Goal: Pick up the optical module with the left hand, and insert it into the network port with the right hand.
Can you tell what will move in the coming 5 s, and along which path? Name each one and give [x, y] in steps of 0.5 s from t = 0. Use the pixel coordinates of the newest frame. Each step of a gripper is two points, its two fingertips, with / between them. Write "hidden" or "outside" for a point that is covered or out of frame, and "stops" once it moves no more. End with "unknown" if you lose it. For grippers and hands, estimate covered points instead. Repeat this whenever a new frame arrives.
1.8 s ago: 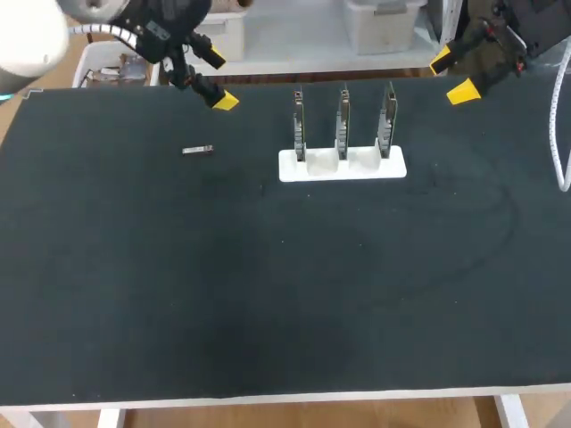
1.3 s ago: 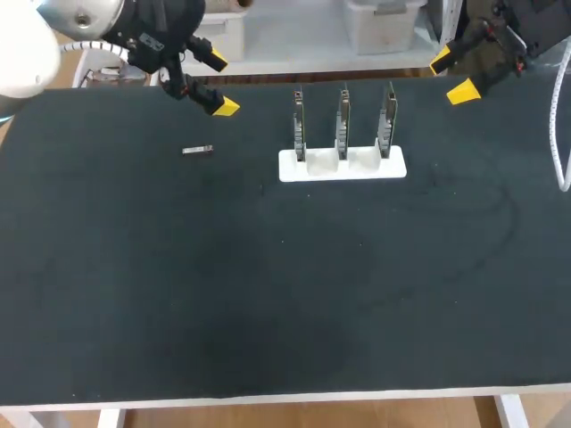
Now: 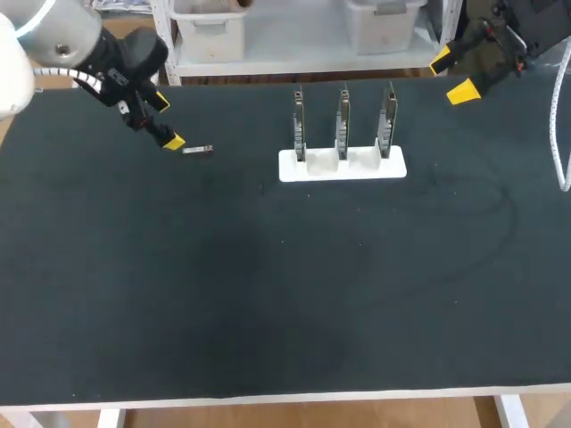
robot's left gripper: [164, 108]/[178, 143] [172, 106]/[183, 139] [169, 84]/[177, 121] [164, 91]/[171, 123] [179, 97]/[183, 129] [176, 110]/[179, 138] [174, 115]/[179, 141] [181, 122]/[186, 148] [183, 123]/[188, 148] [183, 123]/[188, 148] [177, 144]/[183, 167]

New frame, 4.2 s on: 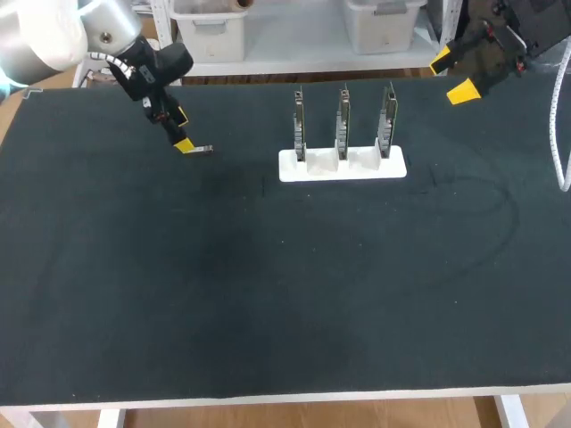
robot's left gripper: [183, 123]/[188, 148] [178, 126]/[184, 150] [173, 134]/[179, 157] [174, 125]/[179, 152] [180, 126]/[184, 153] [182, 132]/[188, 158] [183, 134]/[188, 161] stops

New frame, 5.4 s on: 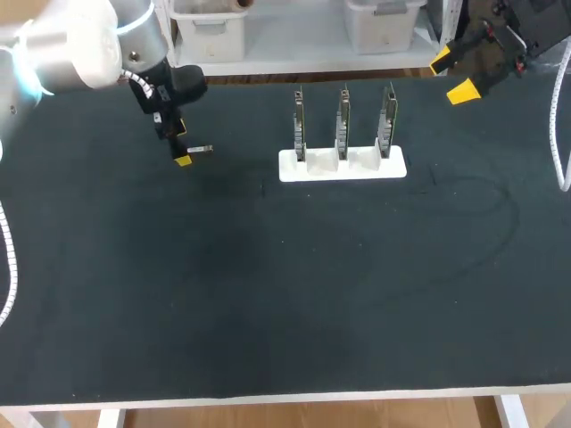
small silver optical module: [197, 150] [197, 150] [197, 150] [197, 150] [197, 150] [199, 148] [203, 145] [206, 139] [207, 131] [207, 119] [205, 104]
robot's left gripper: [182, 133]/[186, 162] [183, 134]/[186, 163] [183, 137]/[187, 166] [184, 136]/[188, 165] [185, 135]/[188, 164] [186, 139]/[188, 161] [189, 148]/[189, 152] [200, 135]/[200, 139] [197, 134]/[197, 138] [198, 132]/[198, 136] [199, 105]/[198, 110]

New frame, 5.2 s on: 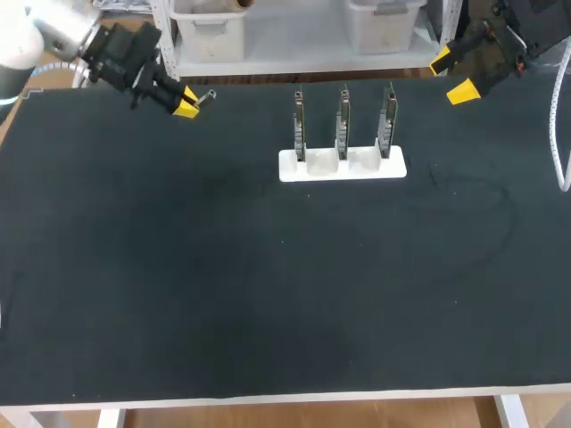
small silver optical module: [204, 98] [205, 93] [213, 85] [232, 71] [251, 57] [265, 52] [277, 49] [298, 48] [316, 51] [325, 58] [331, 60]
robot's left gripper: [197, 107]/[196, 112] [195, 109]/[194, 114] [215, 72]/[213, 78] [246, 57]/[244, 63] [250, 59]/[248, 65] [250, 59]/[248, 65] [267, 52]/[265, 57] [291, 55]/[289, 61] [311, 60]/[309, 66] [319, 66]/[317, 72] [320, 74]/[319, 80]

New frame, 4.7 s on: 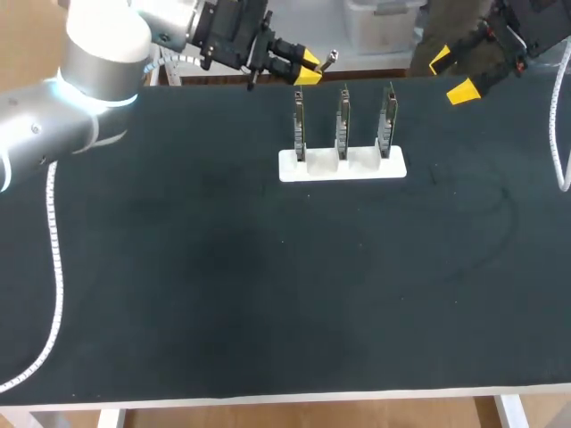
small silver optical module: [328, 62] [333, 60] [358, 60] [372, 58] [385, 58] [390, 58] [393, 57] [402, 57] [410, 57] [414, 58] [415, 57]
robot's left gripper: [320, 70]/[319, 76] [320, 74]/[319, 80] [351, 68]/[350, 74] [358, 58]/[357, 64] [381, 73]/[380, 79] [384, 68]/[383, 74] [385, 63]/[384, 69] [408, 52]/[407, 59] [404, 68]/[403, 75] [409, 68]/[409, 75] [412, 66]/[412, 73]

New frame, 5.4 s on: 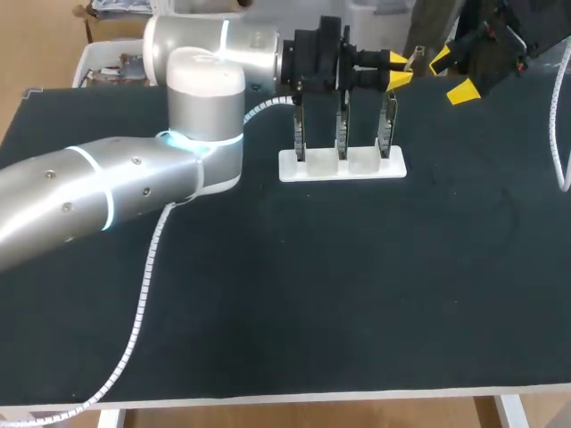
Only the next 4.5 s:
robot's right gripper: [449, 98]/[433, 70] [449, 98]/[433, 70] [449, 98]/[433, 70] [448, 96]/[432, 68] [441, 82]/[422, 48] [427, 77]/[410, 40] [418, 79]/[401, 41] [419, 78]/[401, 40] [414, 69]/[405, 48] [411, 60]/[407, 53]

